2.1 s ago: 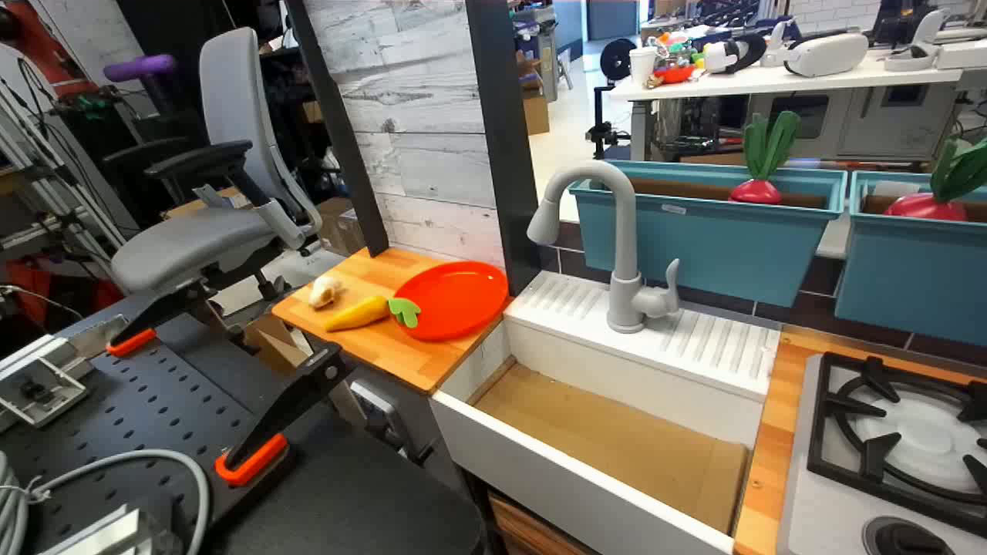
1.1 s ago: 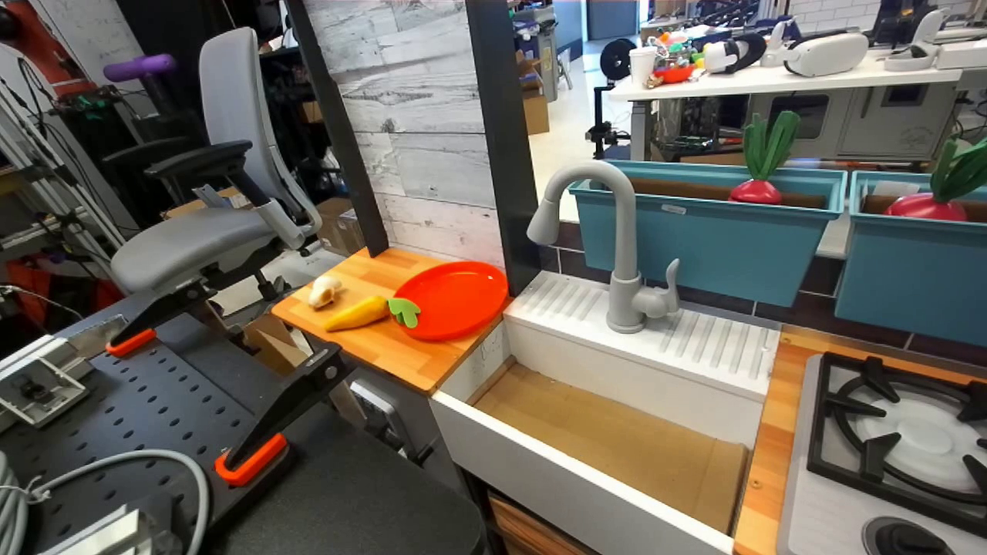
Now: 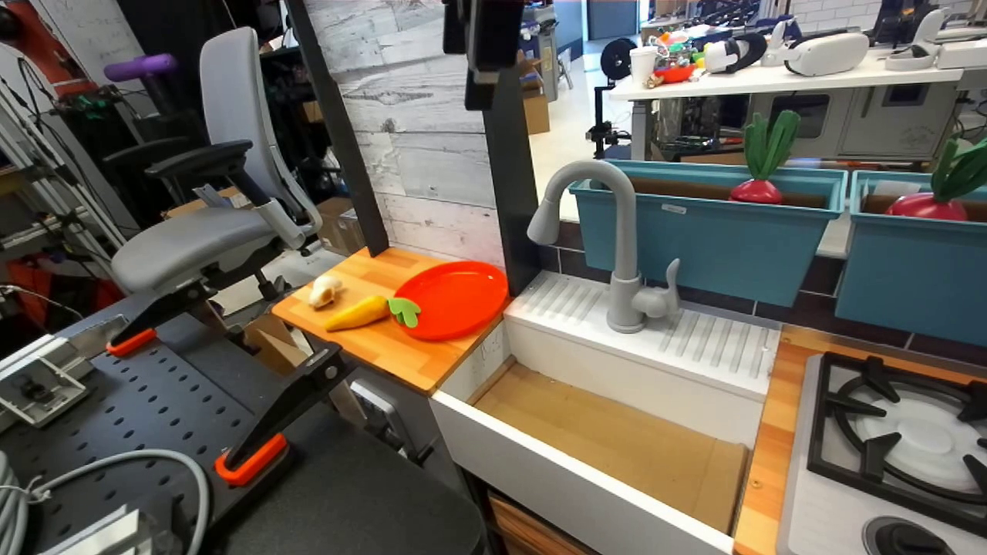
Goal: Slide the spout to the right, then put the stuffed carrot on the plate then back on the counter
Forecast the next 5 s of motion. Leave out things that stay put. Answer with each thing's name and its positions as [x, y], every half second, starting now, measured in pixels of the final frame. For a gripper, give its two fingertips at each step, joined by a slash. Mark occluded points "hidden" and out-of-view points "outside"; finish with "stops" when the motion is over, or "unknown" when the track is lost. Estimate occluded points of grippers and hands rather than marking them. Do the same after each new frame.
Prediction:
gripper: [476, 109]/[455, 59] [527, 151]/[506, 102] [524, 192]/[511, 143] [537, 209]/[527, 160] [550, 213]/[542, 165] [554, 213]/[551, 192] [556, 216]/[552, 205] [559, 227]/[553, 216] [564, 230]/[557, 220] [566, 229]/[560, 220] [575, 242]/[562, 219]

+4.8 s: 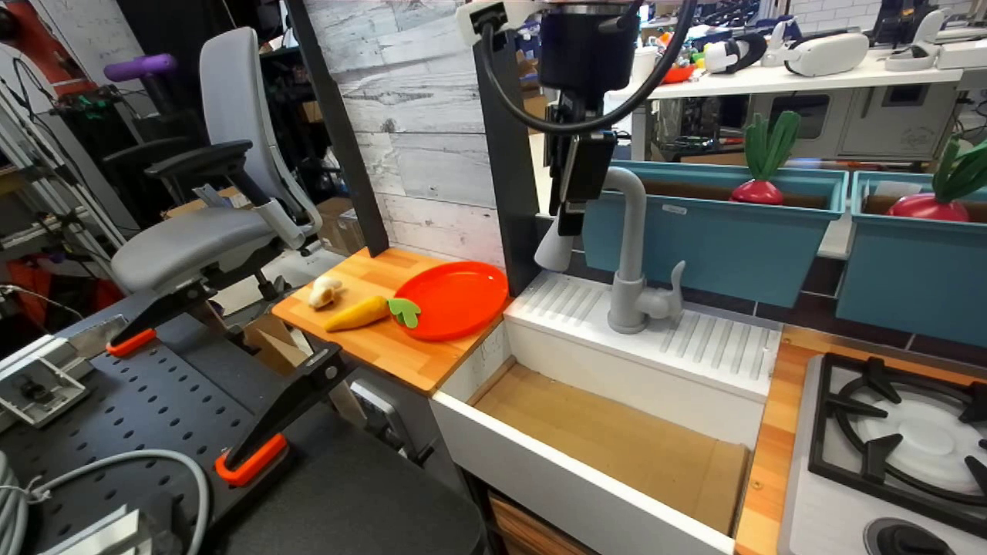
gripper: [570, 235]/[562, 219] [585, 250]/[565, 218] [596, 254]/[562, 221] [605, 234]/[548, 198] [551, 211]/[482, 177] [438, 218]/[380, 188] [356, 255]/[306, 227] [336, 274]/[295, 242] [343, 282]/[303, 249] [344, 283]/[306, 249] [358, 305]/[328, 272]

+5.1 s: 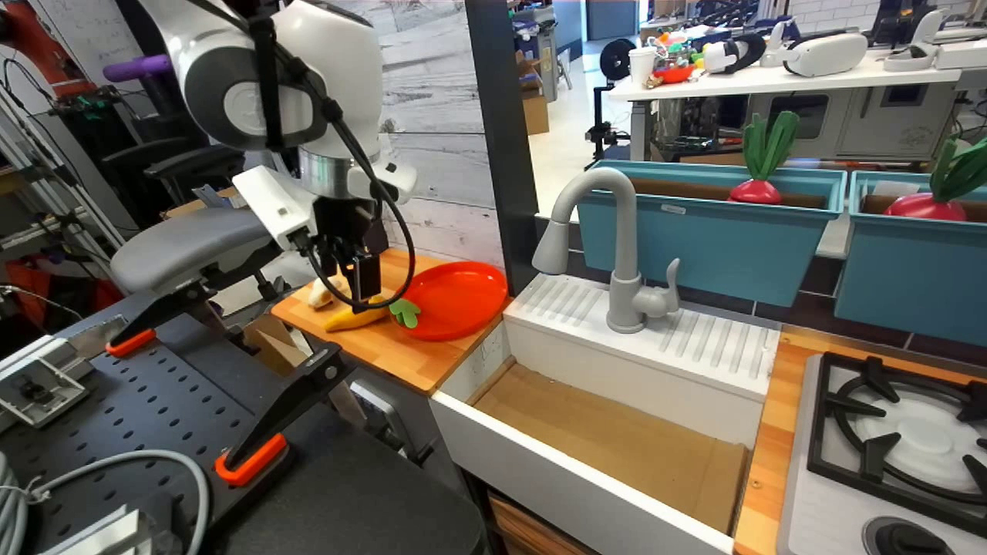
stuffed carrot: [373, 313] [374, 312] [375, 311] [375, 306] [379, 288] [419, 267] [437, 279] [447, 296] stops
gripper: [359, 310]/[330, 278] [352, 319]/[330, 290] [355, 322]/[347, 311] [353, 317]/[352, 315] [357, 299]/[356, 297] [397, 275]/[396, 273] [416, 291]/[415, 289] [428, 306]/[424, 298] [431, 307]/[417, 281] [401, 288]/[385, 255] [408, 284]/[395, 251]

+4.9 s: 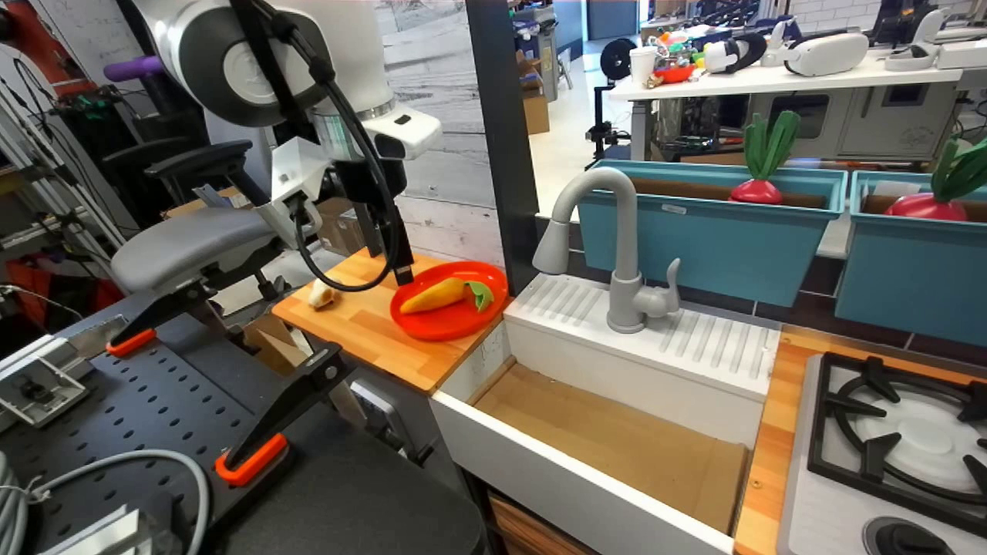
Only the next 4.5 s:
stuffed carrot: [447, 296] [447, 296] [447, 296] [447, 292] [438, 281] [408, 261] [366, 242] [358, 247] [377, 261] [392, 273]
gripper: [405, 282]/[390, 250] [419, 299]/[407, 266] [427, 317]/[417, 286] [428, 313]/[422, 297] [425, 304]/[423, 301] [390, 278]/[389, 275] [345, 259]/[343, 257] [349, 265]/[347, 263] [374, 278]/[367, 271] [380, 281]/[359, 262]

